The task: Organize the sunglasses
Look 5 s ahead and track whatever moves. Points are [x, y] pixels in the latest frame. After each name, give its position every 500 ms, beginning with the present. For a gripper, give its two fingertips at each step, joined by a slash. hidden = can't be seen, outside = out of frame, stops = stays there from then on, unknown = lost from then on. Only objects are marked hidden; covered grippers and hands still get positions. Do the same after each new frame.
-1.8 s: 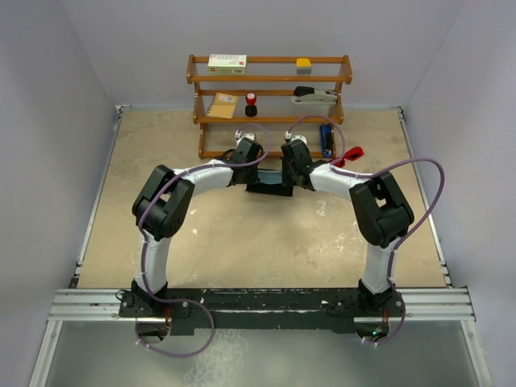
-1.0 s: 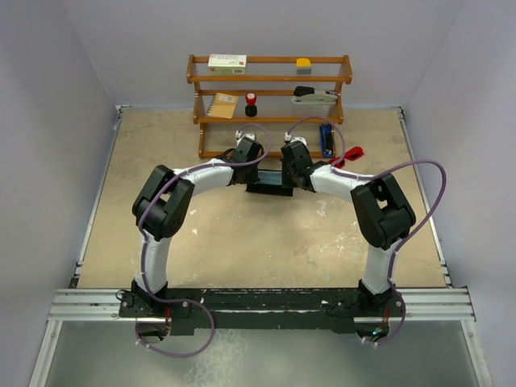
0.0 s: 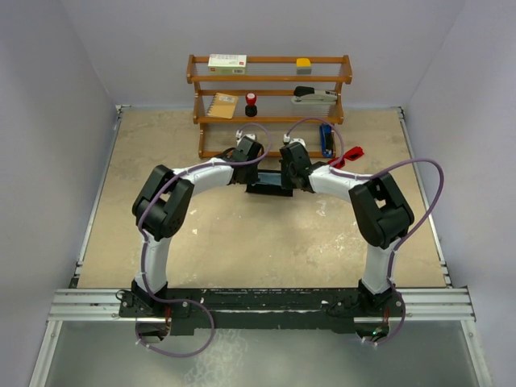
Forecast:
robot's left gripper: [252, 181]/[253, 181] [253, 181]/[253, 181] [253, 180]/[254, 180] [254, 178]/[255, 178] [253, 177]/[254, 177] [250, 175]/[252, 175] [251, 172]/[252, 172] [254, 173]/[254, 173] [257, 172]/[257, 172] [260, 161]/[261, 161] [259, 166]/[260, 166]
robot's right gripper: [286, 183]/[286, 183] [286, 183]/[286, 183] [286, 183]/[286, 183] [286, 183]/[286, 183] [286, 183]/[286, 183] [285, 182]/[288, 182] [283, 181]/[288, 181] [283, 177]/[283, 177] [284, 180]/[284, 180] [281, 189]/[281, 189] [285, 195]/[285, 195]

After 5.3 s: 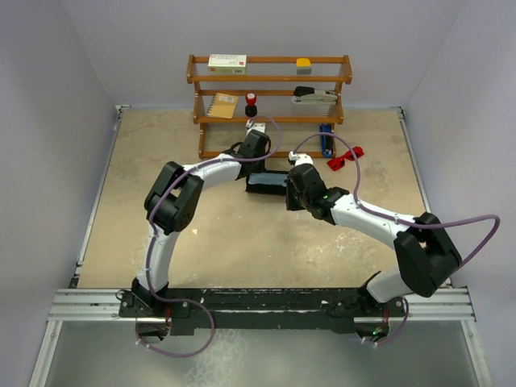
black glasses case: [269, 183] [270, 190] [273, 195] [277, 200] [279, 201] [281, 202] [282, 202] [284, 202] stops
light blue cleaning cloth: [268, 179] [268, 187] [271, 194] [275, 199] [277, 202] [278, 202] stops
robot's left gripper: [259, 167]/[259, 167] [251, 180]/[252, 180] [257, 194]/[257, 194] [258, 200]/[259, 200] [259, 204]/[260, 204] [259, 207]/[260, 207] [261, 210]/[262, 210] stops
robot's right gripper: [287, 200]/[287, 200] [287, 199]/[287, 199] [287, 199]/[287, 199] [293, 200]/[293, 200] [294, 205]/[294, 205] [302, 203]/[302, 203] [302, 205]/[302, 205] [303, 197]/[303, 197] [324, 180]/[334, 183] [338, 170]/[348, 175] [343, 152]/[352, 158]

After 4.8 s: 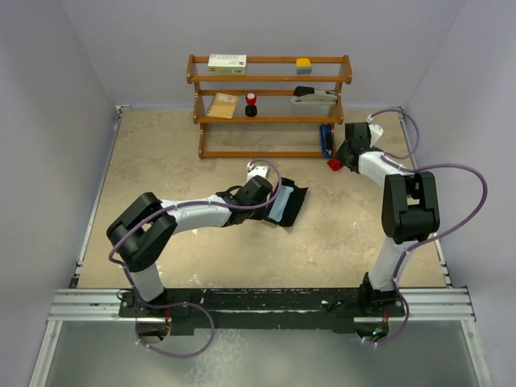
red sunglasses: [346, 158] [346, 158] [346, 159] [346, 160] [351, 163] [326, 176] [294, 190] [288, 196] [287, 202] stops
robot's right gripper: [342, 157]/[351, 163] [343, 151]/[351, 157] [344, 154]/[349, 157] [346, 156]/[347, 157] [351, 158]/[353, 159] [324, 167]/[325, 167] [292, 186]/[294, 186] [283, 194]/[285, 194] [289, 198]/[291, 198] stops

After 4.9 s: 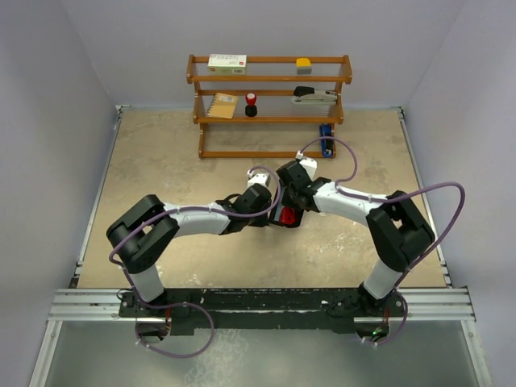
robot's left gripper: [267, 219]/[268, 219] [267, 219]/[268, 219] [268, 219]/[268, 219] [268, 219]/[268, 219] [268, 216]/[269, 216] [269, 216]/[270, 216] [269, 216]/[270, 216] [269, 216]/[270, 216] [269, 216]/[269, 216] [269, 216]/[269, 216] [259, 208]/[260, 208]
robot's right gripper: [287, 201]/[289, 202] [282, 199]/[284, 200] [278, 199]/[284, 201] [284, 199]/[286, 200] [287, 208]/[287, 208] [288, 205]/[288, 205] [285, 198]/[285, 198] [283, 201]/[283, 201] [280, 201]/[280, 201] [285, 199]/[285, 199] [310, 191]/[310, 191]

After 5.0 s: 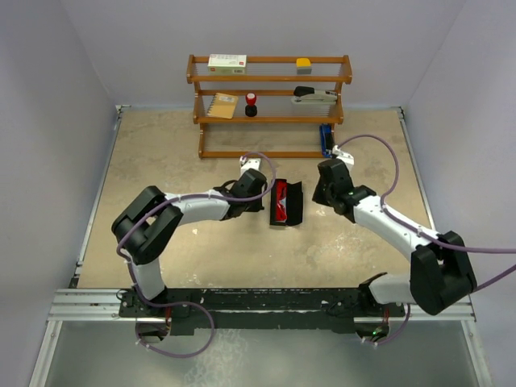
black glasses case: [286, 202] [286, 202] [285, 202] [276, 201] stops
robot's left gripper: [259, 204]/[260, 204] [265, 204]/[266, 204] [268, 207]/[269, 207] [267, 207]/[268, 207] [265, 205]/[266, 205] [257, 200]/[258, 200] [250, 198]/[251, 198] [247, 198]/[248, 198] [241, 195]/[247, 195] [233, 186]/[249, 185] [218, 186]/[247, 184]
robot's right gripper: [317, 194]/[317, 194] [314, 207]/[314, 207] [301, 202]/[301, 202] [284, 196]/[284, 196] [283, 199]/[283, 199] [283, 196]/[283, 196] [277, 196]/[277, 196] [276, 197]/[276, 197] [276, 194]/[281, 193] [273, 189]/[290, 188] [275, 187]/[300, 185]

